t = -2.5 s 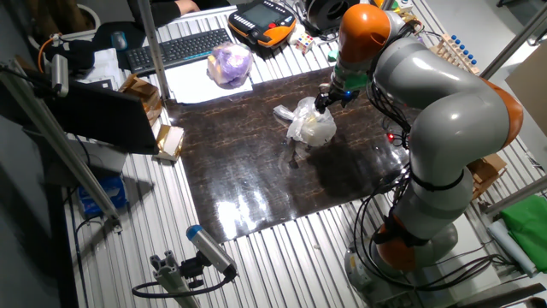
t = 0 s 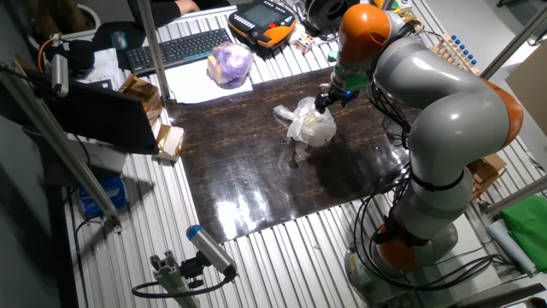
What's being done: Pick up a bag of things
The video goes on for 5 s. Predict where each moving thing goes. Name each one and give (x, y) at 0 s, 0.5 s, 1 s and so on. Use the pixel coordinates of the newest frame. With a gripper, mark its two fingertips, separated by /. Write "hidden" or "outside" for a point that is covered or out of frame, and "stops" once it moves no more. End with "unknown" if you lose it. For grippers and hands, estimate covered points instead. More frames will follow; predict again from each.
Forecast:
gripper: (319, 111)/(341, 105) (323, 112)/(337, 106) (328, 112)/(333, 109) (331, 111)/(331, 111) (330, 111)/(330, 111) (330, 111)/(330, 111) (329, 111)/(329, 111) (328, 110)/(329, 110) (309, 108)/(319, 104) (293, 110)/(312, 103) (289, 113)/(309, 105)

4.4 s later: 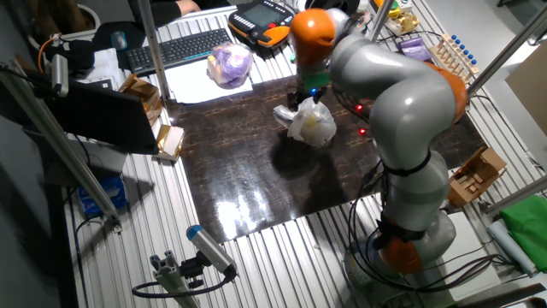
gripper: (295, 109)/(313, 102) (290, 113)/(309, 105) (292, 115)/(311, 107) (293, 119)/(312, 110) (298, 121)/(317, 112) (301, 124)/(318, 115) (304, 124)/(314, 117) (307, 121)/(310, 119) (306, 117)/(309, 115) (305, 112)/(308, 110) (305, 109)/(308, 108)

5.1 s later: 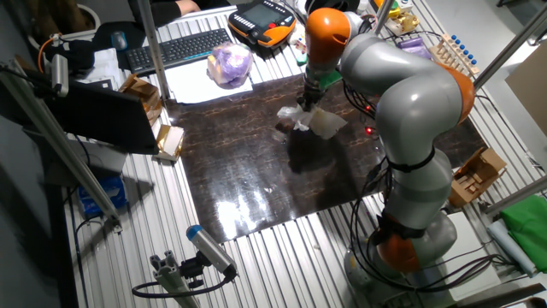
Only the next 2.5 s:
white plastic bag of things: (317, 121) (319, 120) (322, 119) (327, 119) stops
gripper: (306, 109)/(308, 108) (308, 108)/(310, 106) (312, 105)/(315, 104) (317, 105)/(319, 104) (320, 105)/(323, 104) (321, 105)/(324, 104)

